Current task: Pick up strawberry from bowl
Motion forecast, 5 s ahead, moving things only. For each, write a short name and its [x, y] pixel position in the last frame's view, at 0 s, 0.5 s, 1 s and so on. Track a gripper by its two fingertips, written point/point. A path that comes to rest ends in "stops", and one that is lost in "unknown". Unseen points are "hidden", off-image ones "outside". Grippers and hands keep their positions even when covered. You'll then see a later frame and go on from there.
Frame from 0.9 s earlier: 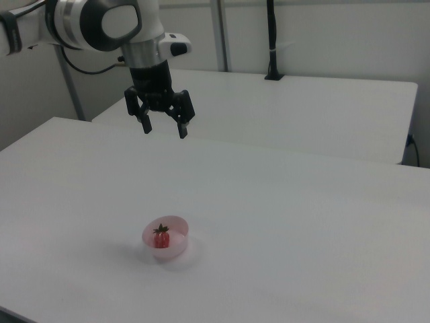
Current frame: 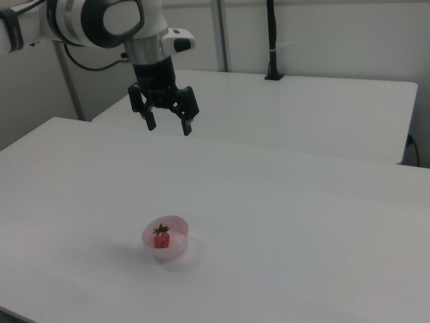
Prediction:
red strawberry: [161, 239] [161, 239] [161, 239] [161, 239] [161, 239] [161, 239] [164, 238] [168, 236] [173, 233] [183, 217] [203, 221]
gripper: [186, 133]/[153, 129] [182, 148]/[150, 144] [177, 187]/[145, 185] [187, 217]/[155, 217] [186, 224]/[156, 226] [184, 227]/[155, 230] [181, 238]/[154, 241] [176, 242]/[161, 244] [180, 234]/[165, 236] [187, 211]/[172, 213] [237, 228]/[221, 230]

